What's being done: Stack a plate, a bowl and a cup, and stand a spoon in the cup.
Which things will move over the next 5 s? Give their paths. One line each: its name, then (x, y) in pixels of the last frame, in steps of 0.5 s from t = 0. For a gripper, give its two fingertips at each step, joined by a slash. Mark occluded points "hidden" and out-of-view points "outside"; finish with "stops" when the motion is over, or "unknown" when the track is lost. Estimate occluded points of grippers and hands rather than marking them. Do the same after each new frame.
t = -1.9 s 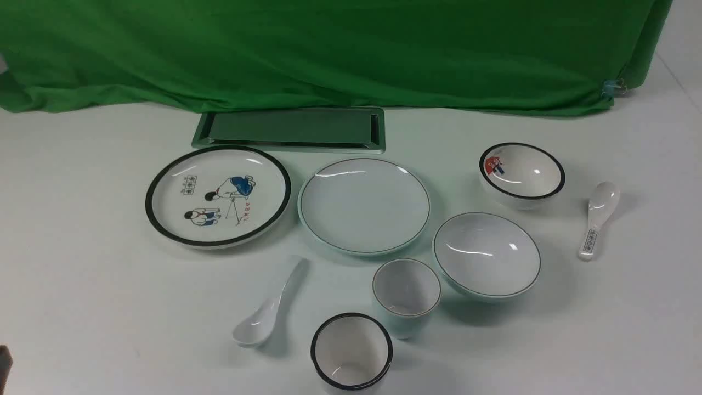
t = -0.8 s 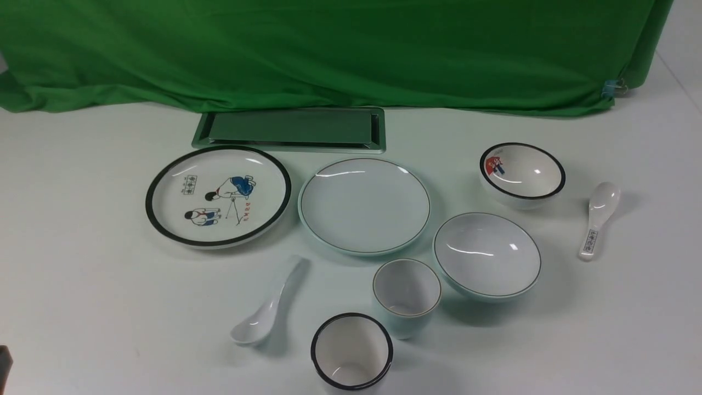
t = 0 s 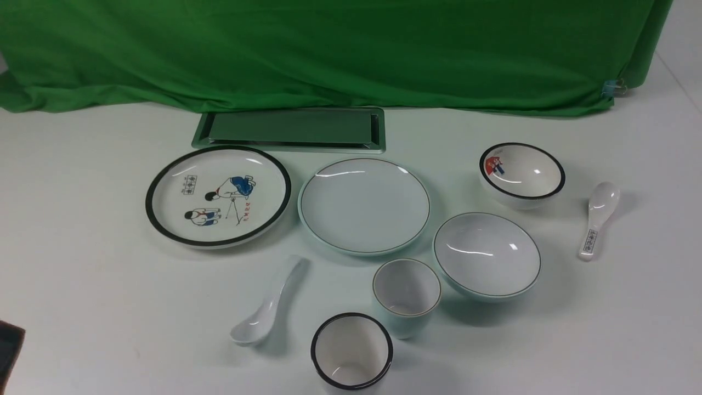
pale blue bowl: (487, 258) (487, 258) (487, 258) (487, 258) (484, 240) (439, 184) (376, 166) (363, 186) stops
pale blue cup: (406, 297) (406, 297) (406, 297) (406, 297) (406, 297) (406, 297) (406, 297) (406, 297) (406, 297) (393, 243) (371, 153)
robot's left gripper: (6, 333)/(6, 332) outside (3, 262)/(5, 262) (189, 264)/(190, 264) (211, 244)/(212, 245) (212, 238)/(213, 239) (210, 231)/(211, 232) (206, 228)/(207, 229) (204, 229)/(206, 230) (206, 225)/(207, 226) (209, 218)/(210, 219)
robot's right gripper: outside outside outside (577, 243)/(586, 239) (510, 263)/(532, 258) (496, 141)/(501, 139) (400, 158)/(404, 157) (388, 170)/(409, 166) (407, 218)/(440, 196) (400, 293)/(422, 266) (394, 142)/(398, 138)

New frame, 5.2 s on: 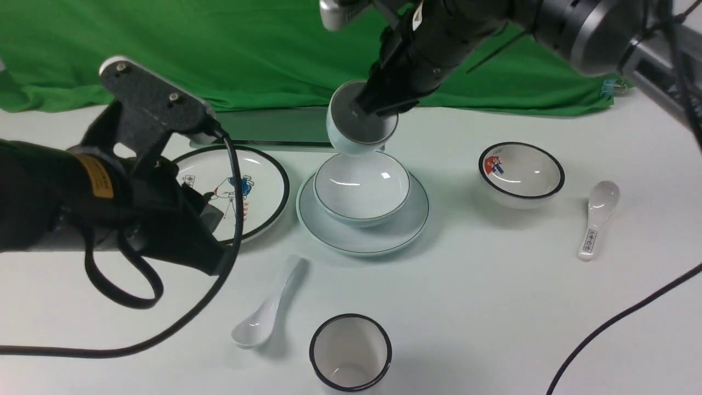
pale blue cup: (362, 117) (367, 175) stops
plain white ceramic spoon: (269, 306) (269, 306) (269, 306) (268, 306) (266, 306) (263, 306) (312, 218) (361, 130) (374, 138) (377, 150) (377, 150)
robot's left gripper: (210, 217)/(211, 217) (210, 217)/(211, 217) (210, 217)/(211, 217) (212, 220)/(221, 224) (246, 246)/(293, 268) (277, 285)/(290, 291) (317, 56)/(328, 57) (377, 89)/(386, 92) (366, 107)/(388, 113) (357, 50)/(383, 59) (363, 96)/(388, 105)
robot's right gripper: (377, 108)/(382, 104) (385, 159)/(390, 156) (380, 167)/(394, 159) (394, 80)/(428, 60) (553, 105)/(586, 76) (600, 132)/(634, 102) (591, 116)/(624, 86) (588, 112)/(622, 83) (588, 103)/(615, 79) (592, 108)/(618, 86) (593, 107)/(618, 86)

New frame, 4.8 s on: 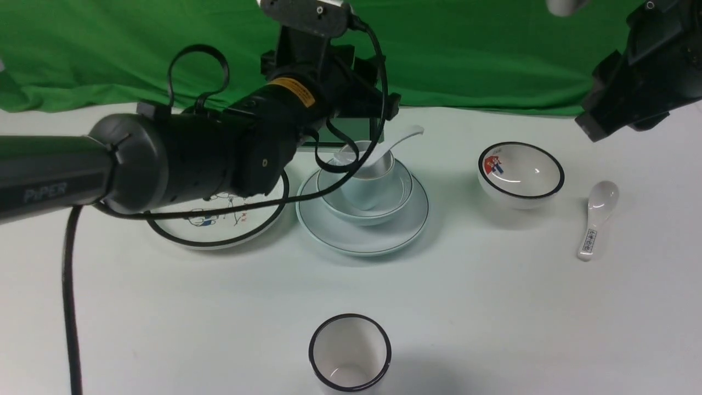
plain white ceramic spoon: (377, 150) (377, 150) (377, 151) (378, 144) (384, 105) (351, 64) (270, 51) (287, 83) (343, 61) (371, 106) (375, 129)
robot's left gripper: (355, 59)/(381, 68) (390, 72)/(419, 86) (398, 120)/(432, 140) (405, 131)/(413, 135) (414, 39)/(423, 43) (407, 19)/(416, 23) outside (291, 30)/(303, 29) outside (384, 60)/(394, 63) (384, 82)/(396, 86)
robot's right gripper: (592, 107)/(618, 86) (593, 107)/(618, 86) (594, 109)/(619, 88) (590, 104)/(616, 83) (590, 104)/(616, 83) (590, 103)/(615, 82) (587, 99)/(613, 79) (584, 94)/(610, 73) stops

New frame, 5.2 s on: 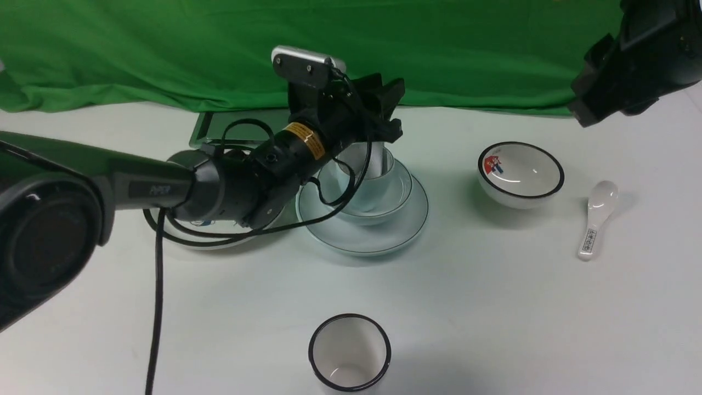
robot's left gripper: (382, 80)/(402, 86) outside (132, 11)/(132, 11) (182, 95)/(183, 95) (184, 98)/(184, 98) (185, 98)/(185, 99) (184, 99)/(185, 99) (185, 99)/(185, 99) (185, 99)/(185, 99) outside outside
robot's right gripper: (582, 90)/(607, 68) (601, 88)/(625, 69) outside outside outside outside outside outside outside stops

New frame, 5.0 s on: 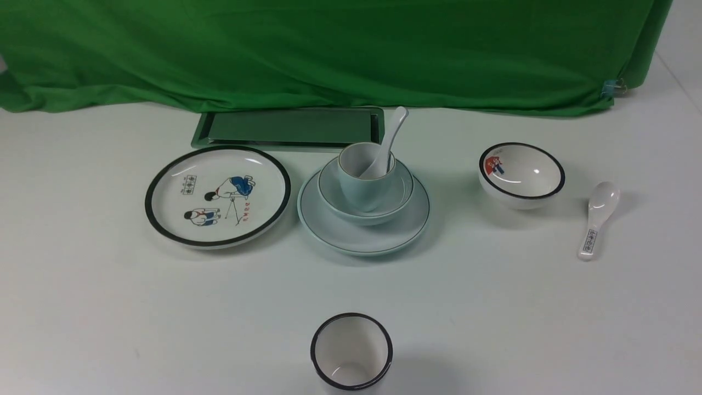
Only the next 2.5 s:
robot's left gripper: outside outside outside (7, 361)/(8, 361) stops

